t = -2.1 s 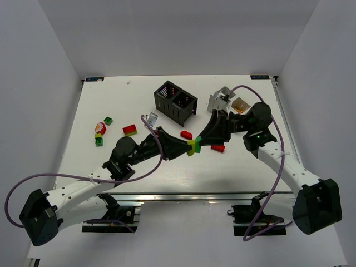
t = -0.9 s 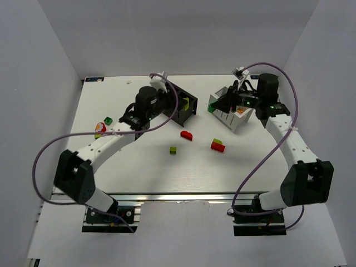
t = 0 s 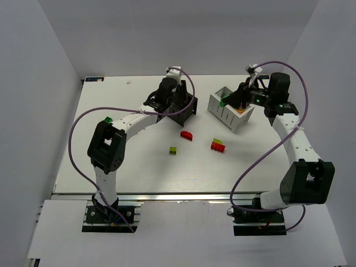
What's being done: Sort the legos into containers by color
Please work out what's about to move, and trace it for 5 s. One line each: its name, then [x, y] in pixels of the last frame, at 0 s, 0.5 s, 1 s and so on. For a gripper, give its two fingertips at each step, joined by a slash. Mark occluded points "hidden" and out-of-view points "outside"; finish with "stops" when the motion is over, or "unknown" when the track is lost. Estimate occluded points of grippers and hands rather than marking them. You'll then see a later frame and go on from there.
long green brick: [224, 101] [224, 96] [225, 93] [224, 96] hidden hidden hidden hidden hidden hidden hidden
robot's left gripper: [179, 93]/[188, 94] [171, 98]/[184, 98] [146, 128]/[162, 125] [142, 138]/[157, 134] [149, 144]/[164, 140] [162, 148]/[179, 147] [167, 148]/[181, 148] [169, 149]/[179, 149] [171, 149]/[178, 149] [172, 114]/[179, 114] [176, 97]/[183, 97]
robot's right gripper: [223, 99]/[227, 96] [227, 86]/[231, 83] [224, 89]/[229, 86] [223, 90]/[232, 85] [221, 97]/[230, 84] [224, 114]/[225, 113] [225, 121]/[227, 118] stops

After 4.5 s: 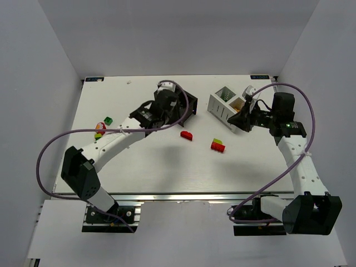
robot's left gripper: [173, 117]/[180, 116] [176, 98]/[182, 97] [178, 98]/[186, 97] [171, 96]/[184, 95] [106, 117]/[118, 111] [103, 118]/[115, 116] [104, 120]/[115, 122] [104, 120]/[114, 123] [103, 118]/[114, 120] [106, 118]/[113, 119] [110, 121]/[117, 121]
robot's right gripper: [228, 120]/[228, 119] [228, 120]/[228, 120] [228, 121]/[228, 120] [227, 124]/[229, 120] [221, 138]/[225, 122] [220, 144]/[222, 127] [221, 142]/[222, 126] stops

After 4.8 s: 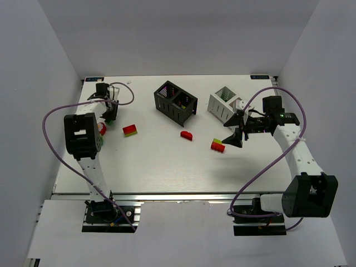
small green brick: [110, 121] [121, 116] [150, 112] [195, 103] [219, 95] [224, 92] hidden hidden hidden hidden hidden
robot's left gripper: [107, 118]/[114, 119] [113, 118]/[120, 117] [151, 105]/[157, 105] [198, 95]/[203, 95] [220, 88]/[226, 88] [221, 87]/[226, 86] [220, 85]/[229, 84] [151, 90]/[169, 85] [85, 147]/[100, 136] [88, 150]/[102, 144] [91, 143]/[101, 140]
robot's right gripper: [221, 141]/[223, 126] [222, 141]/[224, 125] [224, 130]/[227, 121] [239, 108]/[239, 108] [241, 106]/[241, 106] [240, 106]/[240, 106] [238, 109]/[241, 106] [230, 123]/[234, 114] [218, 128]/[221, 119] [217, 128]/[221, 119] [216, 126]/[220, 117]

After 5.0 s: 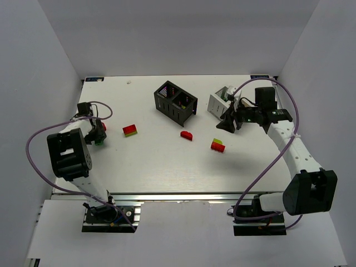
small green brick: [99, 142] [120, 133] [153, 119] [204, 97] [226, 94] [226, 96] stops
robot's left gripper: [91, 143]/[102, 140] [97, 141]/[103, 138] [146, 122]/[152, 119] [208, 91]/[213, 90] [222, 91]/[228, 91] [221, 87]/[229, 88] [219, 87]/[226, 87] [149, 97]/[166, 95] [127, 130]/[143, 124] [130, 137]/[144, 129] [128, 143]/[141, 135]
robot's right gripper: [216, 126]/[220, 118] [216, 123]/[220, 114] [231, 108]/[231, 108] [244, 104]/[244, 104] [246, 104]/[246, 104] [246, 105]/[246, 105] [236, 118]/[247, 106] [224, 139]/[228, 125] [224, 151]/[230, 136] [220, 146]/[225, 134] [203, 140]/[207, 126]

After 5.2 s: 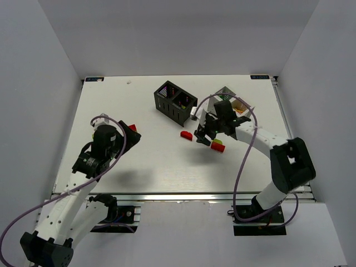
red rounded brick: [186, 135] [186, 135] [186, 135] [181, 124] [167, 101] [165, 91] [165, 92] hidden hidden hidden hidden
robot's left gripper: [126, 145]/[139, 135] [122, 147]/[134, 135] [119, 150]/[130, 137] [117, 153]/[129, 140] [117, 154]/[128, 141] [115, 157]/[127, 144] [115, 157]/[127, 144] [113, 146]/[124, 137] [92, 148]/[105, 135] [90, 147]/[105, 142] [89, 138]/[103, 137]
robot's right gripper: [196, 141]/[201, 128] [188, 137]/[192, 125] [185, 139]/[189, 128] [186, 137]/[187, 134] [167, 100]/[168, 96] [164, 90]/[167, 87] [165, 90]/[171, 84] [173, 89]/[176, 83] [184, 118]/[185, 110] [191, 117]/[192, 109] [194, 119]/[196, 111]

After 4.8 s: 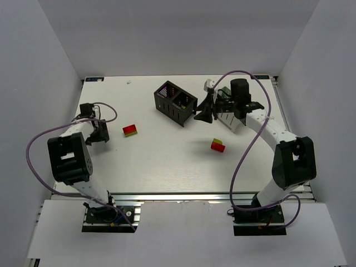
small lime brick: hidden [96, 136] [96, 137] [105, 130] [139, 113] [178, 100] [179, 102] [181, 105] stops
robot's left gripper: [91, 144]/[104, 142] [88, 135]/[99, 134] [90, 138]/[100, 136] [95, 138]/[101, 136] [140, 108]/[145, 107] [177, 96]/[182, 95] [177, 93]/[187, 91] [163, 91]/[176, 89] [131, 109]/[146, 102] [124, 123]/[139, 115] [129, 130]/[143, 121]
robot's right gripper: [193, 117]/[195, 110] [195, 119]/[197, 111] [196, 119]/[198, 111] [196, 120]/[198, 112] [201, 112]/[201, 112] [206, 112]/[206, 112] [209, 114]/[210, 112] [213, 131]/[216, 123] [222, 154]/[225, 143] [219, 153]/[222, 144] [218, 151]/[219, 147]

